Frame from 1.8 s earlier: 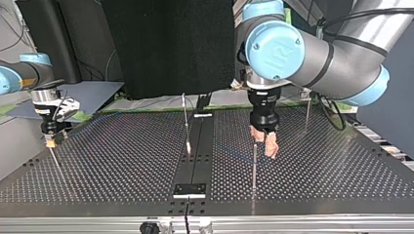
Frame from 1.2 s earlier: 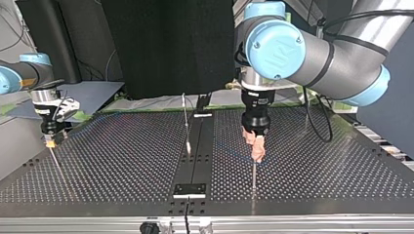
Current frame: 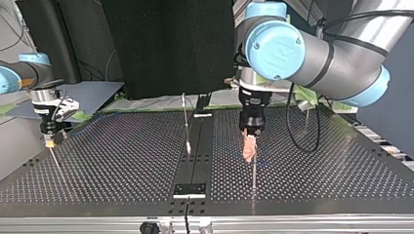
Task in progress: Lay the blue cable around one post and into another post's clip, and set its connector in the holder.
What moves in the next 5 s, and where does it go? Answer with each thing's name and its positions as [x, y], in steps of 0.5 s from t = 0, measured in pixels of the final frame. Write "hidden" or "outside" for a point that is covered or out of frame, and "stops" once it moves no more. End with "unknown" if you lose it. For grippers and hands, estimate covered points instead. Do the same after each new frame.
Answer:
robot's left gripper: [249, 139] [264, 140] [268, 140] [266, 140] [258, 136] [250, 125] [251, 117] [244, 105] [242, 88] [245, 78] [249, 66]

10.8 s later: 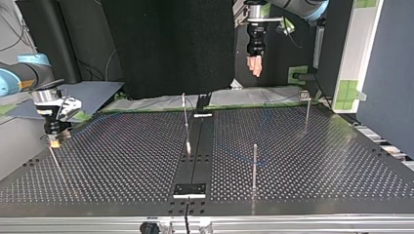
robot's right gripper: [61, 140] [65, 140] [70, 138] [71, 137] [74, 134] [74, 131] [94, 122] [116, 109] [134, 98] [153, 93] [167, 85]

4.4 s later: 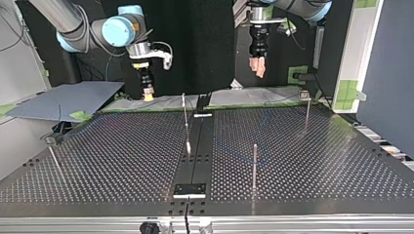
robot's right gripper: [149, 94] [164, 87] [182, 75] [184, 67] [172, 75] [185, 71] stops

